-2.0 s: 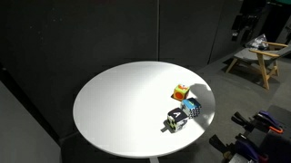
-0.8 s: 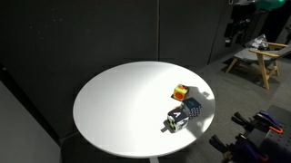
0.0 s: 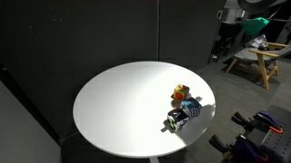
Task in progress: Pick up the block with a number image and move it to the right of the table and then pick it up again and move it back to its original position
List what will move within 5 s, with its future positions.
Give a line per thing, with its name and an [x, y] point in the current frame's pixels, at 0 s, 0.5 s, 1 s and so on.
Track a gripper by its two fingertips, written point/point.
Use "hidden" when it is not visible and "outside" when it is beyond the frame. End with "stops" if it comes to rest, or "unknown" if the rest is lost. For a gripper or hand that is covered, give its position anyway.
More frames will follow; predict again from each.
gripper: [225, 57]/[215, 62] [219, 66]/[210, 72] [216, 76]/[203, 81] [216, 82]/[202, 88] [216, 82]/[202, 88] [212, 85]/[199, 91] [207, 91]/[194, 97] [205, 95]/[192, 100] [203, 96]/[190, 101] [201, 98]/[188, 104] [200, 100]/[188, 106]

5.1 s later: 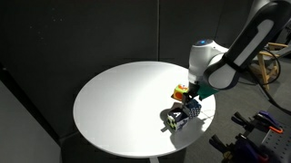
blue number block: [191, 108] [192, 108] [195, 107] [198, 106] [202, 102] [203, 98] [204, 93] [206, 88] [208, 83] [211, 79] [211, 78]
gripper: [200, 100]/[188, 106] [199, 100]/[188, 106] [196, 102]/[191, 105] [199, 102]/[198, 103] [204, 96]/[203, 97] [206, 93]/[205, 94] [206, 88]/[206, 89] [208, 83]/[208, 84] [210, 79]/[210, 80] [213, 75]/[213, 76] [213, 73]/[213, 74]

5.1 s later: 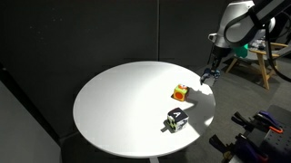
blue number block: [211, 77] [208, 80] [207, 84] [207, 87] [208, 90] stops
gripper: [213, 73]/[212, 74] [211, 77]/[210, 77] [209, 80]/[209, 81] [210, 79]/[208, 82] [210, 76]/[207, 83] [211, 75]/[207, 82] [215, 72]/[207, 79] [220, 72]/[210, 78] [220, 68]/[212, 76] [218, 68]/[213, 77] [217, 72]/[213, 80]

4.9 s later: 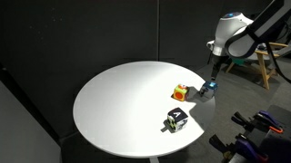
blue number block: [209, 90] [209, 90] [209, 90] [209, 90] [209, 90] [209, 90] [210, 89] [210, 89] [211, 89] [213, 91] [216, 94]
gripper: [217, 71]/[213, 80] [216, 75]/[213, 84] [214, 77]/[211, 85] [212, 77]/[209, 86] [210, 78]/[208, 87] [210, 79]/[207, 88] [209, 81]/[207, 87] [208, 84]/[207, 84] [208, 84]/[208, 85] [211, 84]/[210, 85] [211, 87]/[211, 87]

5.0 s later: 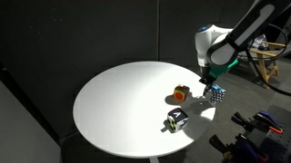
blue number block: [216, 94] [211, 98] [203, 100] [196, 101] [191, 103] [189, 104] stops
gripper: [211, 87]/[211, 87] [207, 91]/[207, 92] [201, 91]/[200, 91] [194, 91]/[194, 91] [191, 94]/[190, 94] [192, 95]/[185, 96] [196, 94]/[181, 96] [197, 91]/[183, 97] [200, 88]/[188, 96] [204, 84]/[192, 91] [211, 80]/[198, 86]

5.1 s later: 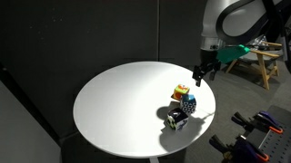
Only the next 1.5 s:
gripper: [212, 80]/[199, 86] [217, 77]/[205, 83] [219, 76]/[208, 82] [219, 76]/[208, 83]

